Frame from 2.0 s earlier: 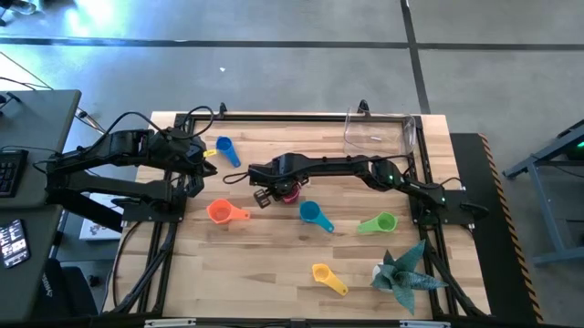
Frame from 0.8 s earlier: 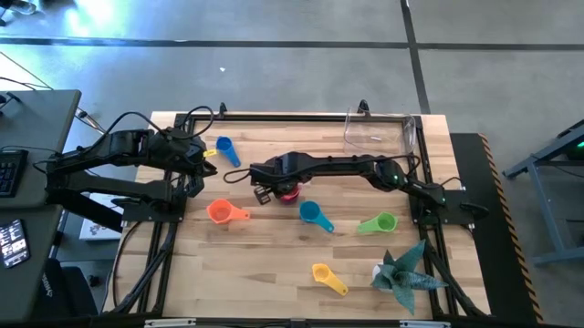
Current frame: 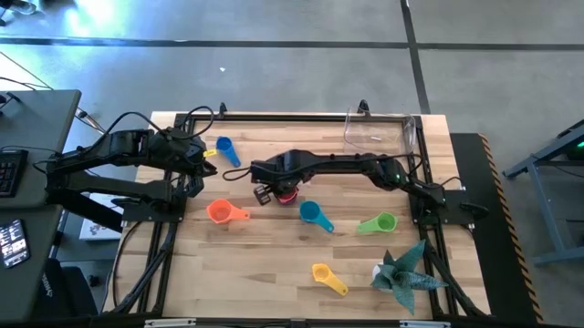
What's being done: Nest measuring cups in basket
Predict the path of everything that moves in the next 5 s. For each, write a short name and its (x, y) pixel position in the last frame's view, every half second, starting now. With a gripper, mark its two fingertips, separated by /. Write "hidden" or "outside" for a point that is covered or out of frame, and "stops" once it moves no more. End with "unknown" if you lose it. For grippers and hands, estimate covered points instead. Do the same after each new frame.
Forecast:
robot's right gripper: (279, 192)/(279, 192) (274, 195)/(277, 193) (277, 198)/(280, 196) stops

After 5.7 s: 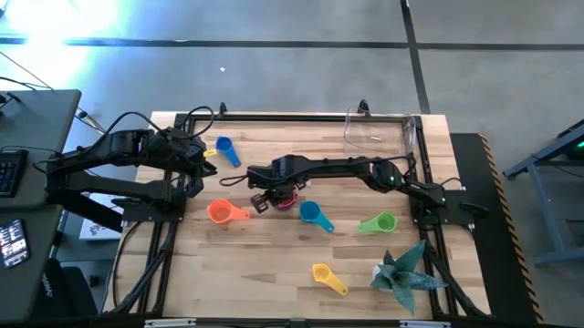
red measuring cup: (286, 191) (286, 190) (286, 187) (284, 180) (283, 175) (282, 171) (288, 154) (294, 140) (295, 149) (296, 153) (296, 155)
robot's right gripper: (275, 201)/(275, 201) (278, 201)/(278, 201) (279, 202)/(279, 202) (279, 198)/(279, 198) (279, 191)/(279, 191) (278, 190)/(278, 190) (282, 171)/(282, 171) (287, 156)/(287, 156) (294, 159)/(294, 159) stops

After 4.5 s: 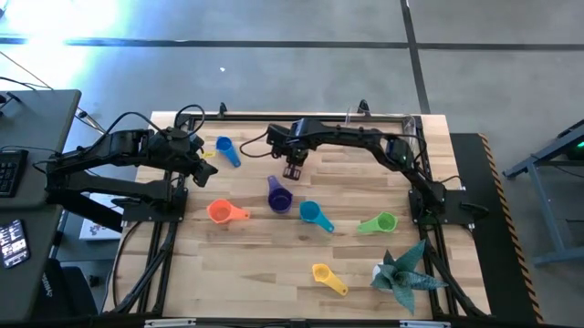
orange measuring cup: (225, 212) (225, 212) (225, 212) (225, 212) (225, 212) (225, 212) (225, 212) (227, 211) (232, 209) (241, 206) (248, 200)
robot's left gripper: (215, 169)/(217, 170) (215, 169)/(217, 170) (215, 171)/(217, 173) (214, 171)/(217, 176) (209, 183)/(213, 186) (209, 192)/(213, 196) (213, 196)/(217, 201) (215, 199)/(219, 203) (222, 202)/(222, 203) (227, 204)/(228, 204) (238, 195)/(238, 195)
robot's right gripper: (295, 161)/(295, 161) (295, 162)/(295, 161) (295, 163)/(296, 160) (299, 166)/(301, 163) (288, 156)/(290, 153) (295, 151)/(296, 148) (295, 151)/(297, 148) (296, 151)/(297, 148) (297, 153)/(299, 149) (296, 153)/(297, 150) (291, 162)/(293, 159)

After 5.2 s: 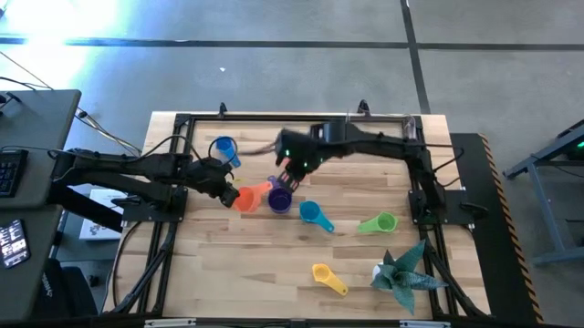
orange measuring cup: (251, 197) (251, 197) (251, 198) (251, 197) (253, 192) (256, 185) (258, 182) stops
robot's left gripper: (239, 194)/(239, 195) (239, 195)/(239, 195) (239, 195)/(239, 195) (239, 194)/(239, 195) (240, 191)/(240, 191) (244, 182)/(244, 182) (248, 179)/(248, 180) stops
robot's right gripper: (291, 173)/(293, 170) (306, 190)/(309, 187) (313, 197)/(316, 195) (311, 201)/(314, 199) (290, 193)/(292, 192) (288, 184)/(290, 183) (282, 177)/(284, 176) (279, 173)/(282, 171) (275, 173)/(278, 171) (265, 174)/(269, 171) (267, 170)/(267, 170)

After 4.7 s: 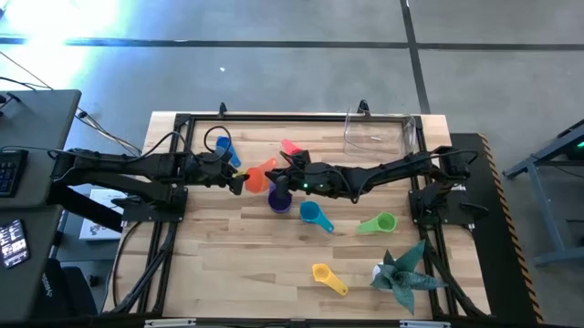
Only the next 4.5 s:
orange measuring cup: (259, 178) (261, 179) (264, 181) (267, 181) (274, 177) (280, 173) (284, 185) (280, 194) stops
robot's left gripper: (249, 176)/(249, 176) (249, 175)/(249, 176) (249, 180)/(250, 182) (249, 184)/(251, 188) (249, 189)/(251, 192) (249, 186)/(251, 190) stops
robot's right gripper: (266, 171)/(269, 169) (267, 169)/(267, 169) (266, 171)/(266, 171) (270, 176)/(270, 176) (272, 173)/(272, 173) (283, 165)/(283, 165) (285, 174)/(285, 174) (282, 186)/(282, 186) stops

